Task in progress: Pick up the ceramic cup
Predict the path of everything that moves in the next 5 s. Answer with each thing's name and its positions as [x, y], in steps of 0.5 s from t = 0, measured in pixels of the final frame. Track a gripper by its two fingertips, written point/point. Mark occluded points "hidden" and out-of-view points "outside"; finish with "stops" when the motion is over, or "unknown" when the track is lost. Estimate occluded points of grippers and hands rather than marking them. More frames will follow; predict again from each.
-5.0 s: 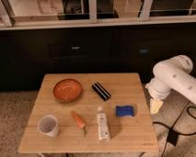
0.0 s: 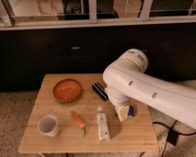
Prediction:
white robot gripper with cream fingers: [122, 121]/[119, 117] [117, 121]/[113, 115] [112, 120]/[107, 113] [107, 120]/[101, 112] [102, 120]/[95, 110] [98, 119]/[89, 108] [93, 119]/[83, 107] [88, 119]/[77, 105] [83, 118]/[71, 103] [79, 118]/[65, 101] [74, 118]/[59, 100]

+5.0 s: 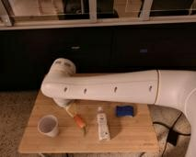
white robot gripper with cream fingers: [74, 118]/[59, 100] [73, 119]/[58, 101] [72, 119]/[56, 101] [71, 120]/[55, 102] [71, 121]/[53, 103] [70, 122]/[51, 104] [69, 123]/[50, 105] [68, 124]/[48, 106] [67, 125]/[47, 107] [66, 126]/[45, 108] [66, 127]/[44, 109]

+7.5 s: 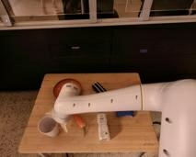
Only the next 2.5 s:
white robot gripper with cream fingers: [67, 132]/[46, 115] [67, 133]/[46, 115] [65, 133]/[41, 118] [65, 133]/[40, 120] [66, 133]/[39, 122] [66, 133]/[39, 123]

